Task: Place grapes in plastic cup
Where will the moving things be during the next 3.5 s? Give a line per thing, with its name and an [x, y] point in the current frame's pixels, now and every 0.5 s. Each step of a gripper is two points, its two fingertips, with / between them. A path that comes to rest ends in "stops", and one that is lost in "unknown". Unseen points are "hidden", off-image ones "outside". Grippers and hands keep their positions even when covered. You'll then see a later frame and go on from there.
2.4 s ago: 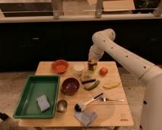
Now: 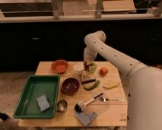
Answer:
bunch of red grapes: [87, 66] [89, 65] [90, 63] [91, 62] [91, 63] [92, 63] [92, 63] [93, 63]
robot's right gripper: [86, 65]/[86, 64] [87, 63]/[87, 62] [89, 60]/[89, 59] [91, 60]/[90, 59] [90, 61]/[90, 60] [91, 61]/[90, 60] [93, 62]/[90, 59] [96, 66]/[89, 55]

